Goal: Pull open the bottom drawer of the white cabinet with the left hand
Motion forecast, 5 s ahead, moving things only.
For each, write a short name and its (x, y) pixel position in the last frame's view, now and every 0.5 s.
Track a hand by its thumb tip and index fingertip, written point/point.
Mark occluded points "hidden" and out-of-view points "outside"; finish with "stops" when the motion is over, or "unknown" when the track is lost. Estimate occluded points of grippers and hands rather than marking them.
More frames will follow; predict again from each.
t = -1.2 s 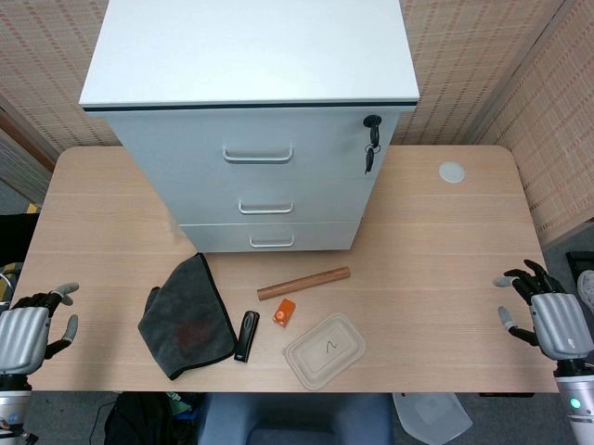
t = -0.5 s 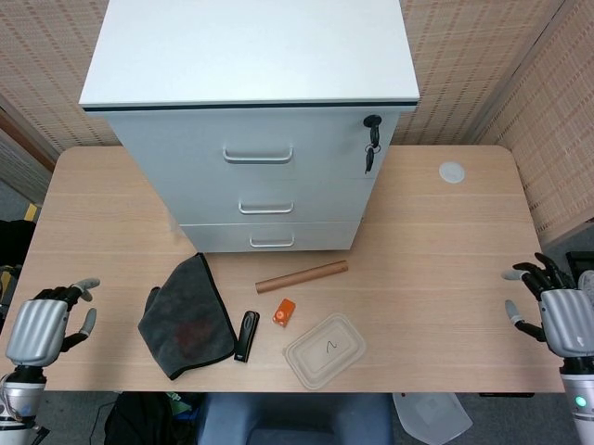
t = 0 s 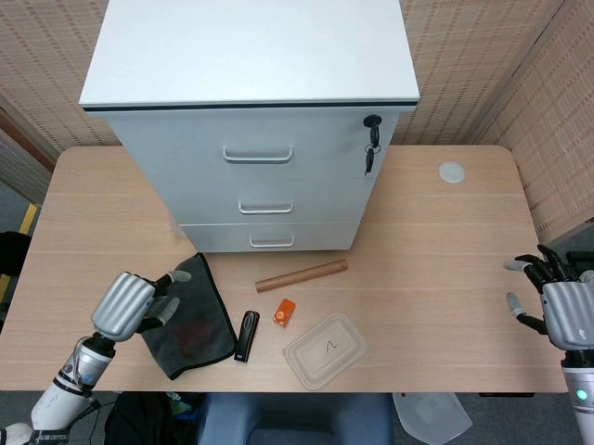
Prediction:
white cabinet drawer with handle: (270, 237) (270, 237) (270, 237) (270, 237) (270, 240) (270, 246) (270, 250) (270, 255) (270, 260) (270, 264) (270, 267)
left robot hand: (176, 299)/(189, 276) (237, 280)/(262, 258) (249, 264)/(269, 243) (250, 259)/(266, 238) (250, 263)/(266, 246) (249, 273)/(266, 256) (246, 285)/(265, 268) (246, 294)/(264, 277) (248, 304)/(266, 288) (249, 313)/(266, 300) (250, 321)/(265, 308)
right robot hand: (510, 294)/(505, 265) (514, 296)/(510, 267) (517, 298)/(512, 270) (522, 300)/(517, 272) (522, 300)/(517, 272) (522, 302)/(517, 274) (518, 303)/(513, 275) (518, 304)/(513, 276) (518, 305)/(513, 277) stops

